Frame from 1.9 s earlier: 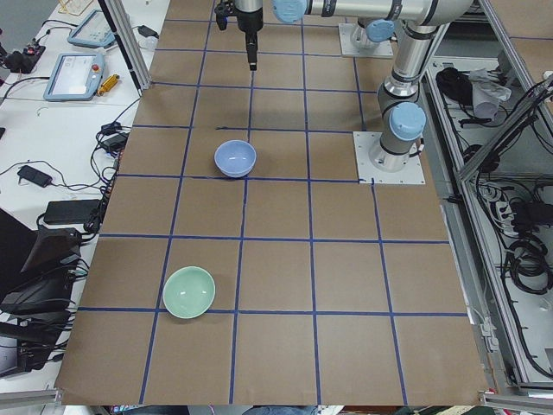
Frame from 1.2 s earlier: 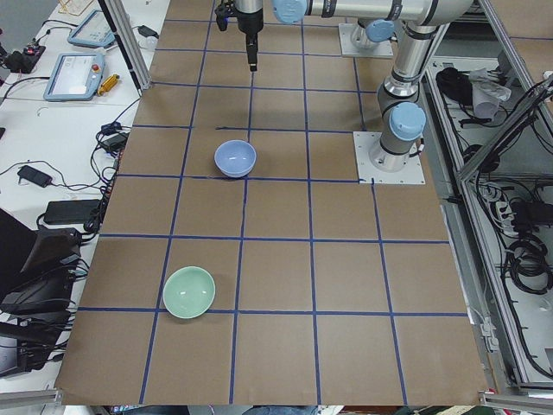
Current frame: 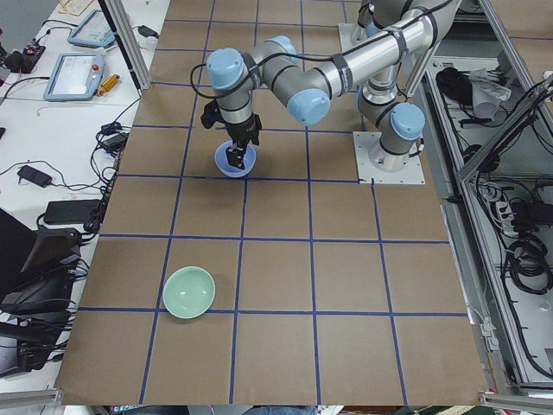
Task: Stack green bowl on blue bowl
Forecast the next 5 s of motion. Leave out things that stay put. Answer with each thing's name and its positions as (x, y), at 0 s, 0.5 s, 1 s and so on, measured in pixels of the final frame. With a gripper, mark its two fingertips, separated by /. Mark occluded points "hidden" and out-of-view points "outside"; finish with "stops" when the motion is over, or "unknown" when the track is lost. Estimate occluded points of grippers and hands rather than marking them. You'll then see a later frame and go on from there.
black robot gripper: (238, 168)/(253, 150) (221, 213)/(244, 195) (210, 248)/(239, 231) (202, 278)/(237, 263) (198, 295)/(235, 283) (199, 294)/(236, 286) (203, 292)/(233, 288) (211, 289)/(225, 287) (214, 287)/(221, 287) stops

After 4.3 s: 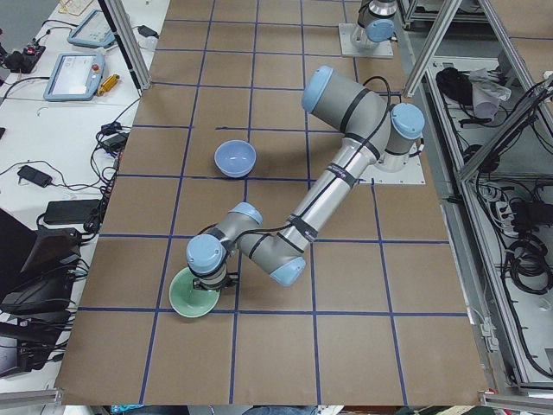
green bowl: (194, 291) (194, 291) (197, 261) (203, 213) (209, 165) (217, 157) (225, 157) (233, 156) stops
black robot gripper: (214, 287)/(220, 286) (214, 286)/(220, 285) (218, 257)/(224, 256) (225, 211)/(230, 211) (231, 165)/(237, 165) (237, 156)/(243, 156) (243, 153)/(249, 153) (249, 151)/(255, 151) (240, 142)/(262, 142) (239, 120)/(264, 115) (241, 93)/(264, 81)

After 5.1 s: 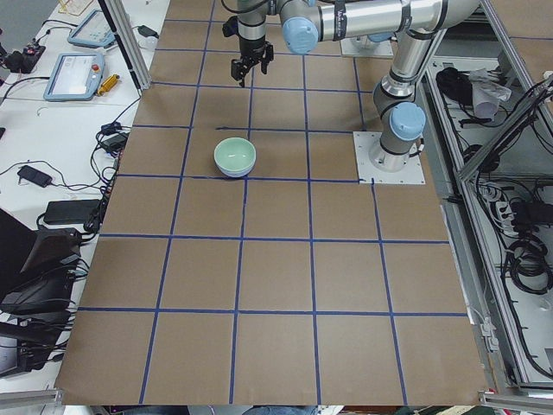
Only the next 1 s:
black robot gripper: (242, 86)/(264, 73) (250, 78)/(264, 64) (259, 70)/(265, 55)

